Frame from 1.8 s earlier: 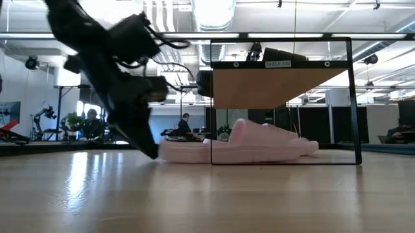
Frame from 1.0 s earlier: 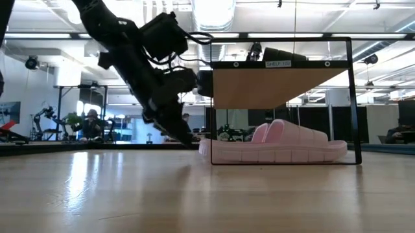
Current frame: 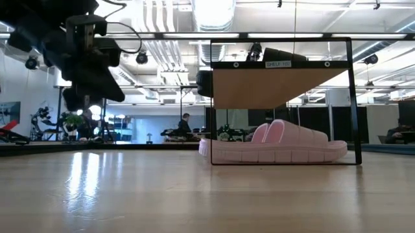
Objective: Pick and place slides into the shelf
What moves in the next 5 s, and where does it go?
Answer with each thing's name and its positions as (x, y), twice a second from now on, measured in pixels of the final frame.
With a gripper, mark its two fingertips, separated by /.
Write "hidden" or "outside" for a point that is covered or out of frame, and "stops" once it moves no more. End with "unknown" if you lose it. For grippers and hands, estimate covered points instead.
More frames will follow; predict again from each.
pink slide sandal: (275, 145) (275, 145) (275, 145) (275, 145) (274, 145) (271, 145) (263, 145) (263, 145) (267, 145) (274, 145) (280, 145)
black-framed wooden shelf: (281, 98) (281, 98) (281, 98) (281, 98) (281, 98) (280, 98) (271, 98) (267, 98) (267, 98) (268, 98) (271, 98)
robot's left gripper: (122, 98)/(122, 98) (112, 119)/(112, 119) (124, 124)/(124, 124) (146, 122)/(146, 122) (154, 132)/(154, 132) (157, 128)/(157, 128) (154, 129)/(154, 129) (183, 135)/(183, 135) (185, 157)/(185, 157) (207, 153)/(207, 153) (182, 144)/(182, 144)
robot's right gripper: outside outside (407, 148)/(407, 148) (362, 144)/(362, 144) (353, 154)/(353, 154) (337, 149)/(337, 149) (334, 148)/(334, 148) (372, 114)/(373, 114) (383, 66)/(383, 66) (381, 65)/(381, 65) (391, 64)/(391, 64)

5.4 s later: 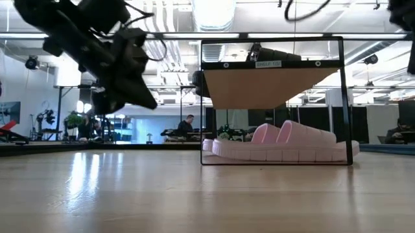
pink slide sandal: (285, 145) (285, 145) (281, 145) (274, 144) (271, 145) stops
robot's left gripper: (155, 108)/(155, 108) (145, 100)/(145, 100) (144, 105)/(144, 105) (144, 105)/(144, 105) (145, 102)/(145, 102) (174, 55)/(174, 55) outside (179, 7)/(179, 7) (147, 22)/(147, 22) (121, 30)/(121, 30) (104, 49)/(104, 49)
robot's right gripper: (414, 74)/(414, 74) (392, 148)/(392, 148) (365, 155)/(365, 155) (340, 147)/(341, 147) (354, 139)/(354, 139) (340, 14)/(340, 14) outside outside (332, 7)/(332, 7) (347, 17)/(347, 17) (343, 11)/(343, 11)

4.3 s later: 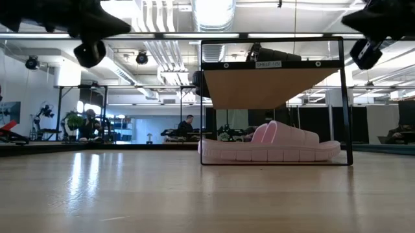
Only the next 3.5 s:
robot's left gripper: (131, 30)/(131, 30) (106, 40)/(106, 40) (103, 64)/(103, 64) (105, 78)/(105, 78) (106, 92)/(106, 92) (106, 96)/(106, 96) stops
robot's right gripper: (342, 22)/(342, 22) (345, 8)/(345, 8) (339, 25)/(339, 25) (342, 37)/(342, 37) stops

